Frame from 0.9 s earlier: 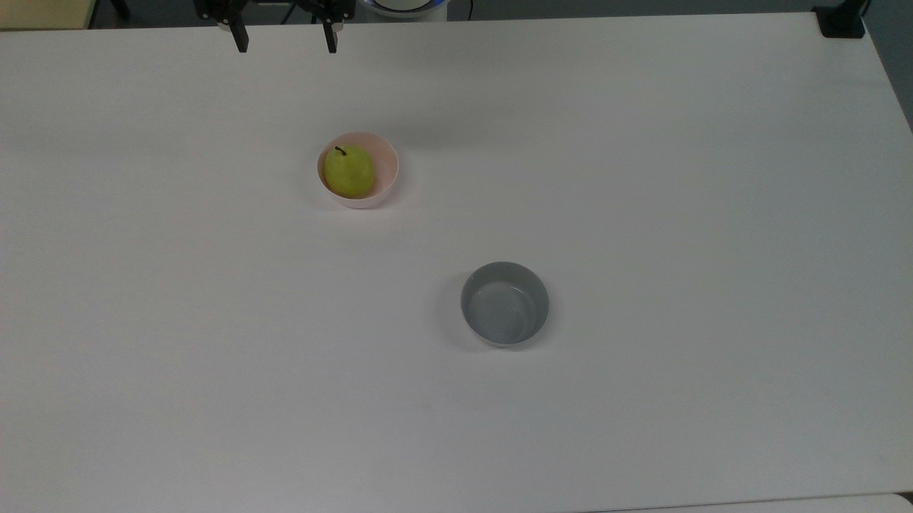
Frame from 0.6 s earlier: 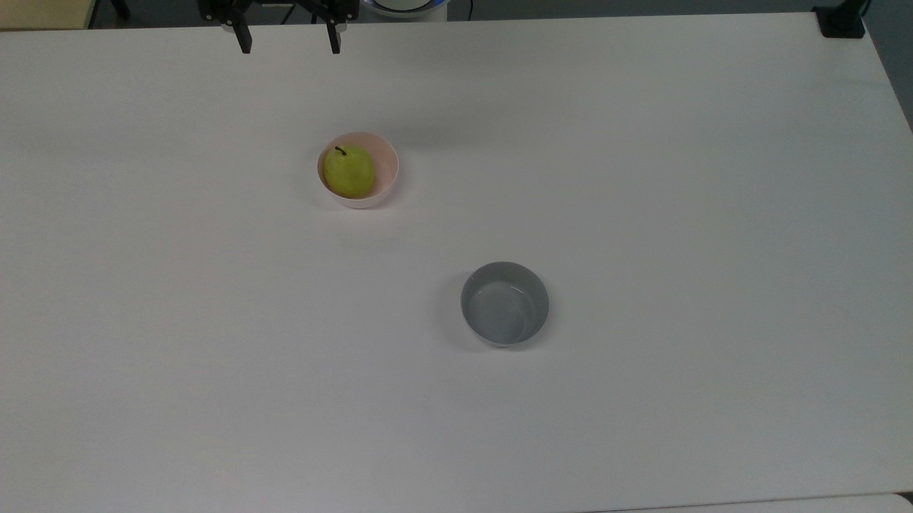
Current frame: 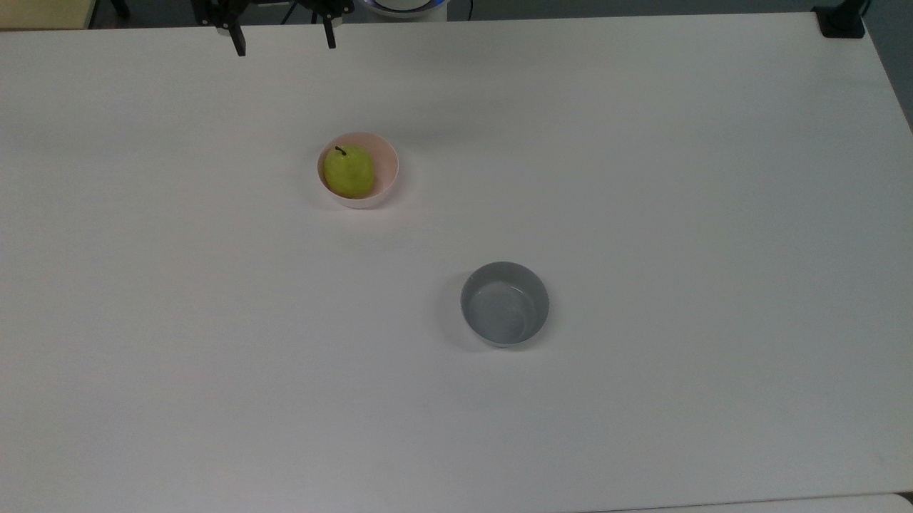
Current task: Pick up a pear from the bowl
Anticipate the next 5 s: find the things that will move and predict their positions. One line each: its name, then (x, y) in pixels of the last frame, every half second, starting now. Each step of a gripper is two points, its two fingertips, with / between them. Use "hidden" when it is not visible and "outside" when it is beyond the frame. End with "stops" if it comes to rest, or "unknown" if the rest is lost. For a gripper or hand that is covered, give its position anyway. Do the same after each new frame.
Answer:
green pear: (349, 171) (349, 171) (349, 171) (349, 171) (349, 171) (349, 172) (350, 170) (338, 152) (272, 148) (199, 167) (164, 187)
black two-finger gripper: (241, 56)/(332, 47) (229, 61)/(310, 36) (262, 112)/(336, 93) (295, 145)/(362, 130) (308, 161)/(374, 147) (325, 169)/(366, 158) (327, 167)/(367, 159) (314, 149)/(358, 141) (245, 144)/(293, 136) (169, 162)/(218, 155) (132, 183)/(180, 176)

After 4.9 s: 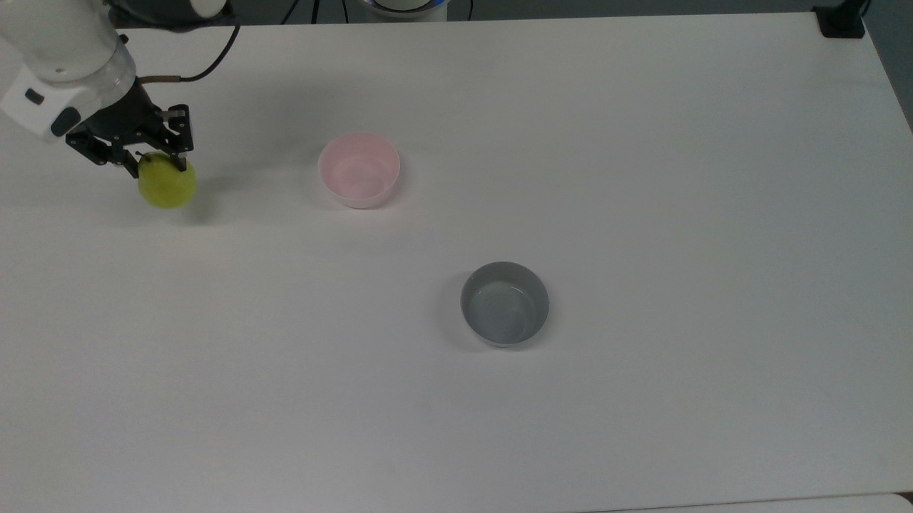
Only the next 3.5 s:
green pear: (167, 180) (156, 205) (151, 209) stops
black two-finger gripper: (135, 177)/(184, 170) (124, 199)/(170, 192) (109, 202)/(167, 194) (93, 200)/(162, 193) (80, 167)/(157, 170) (104, 82)/(190, 88) (192, 40)/(283, 45) outside

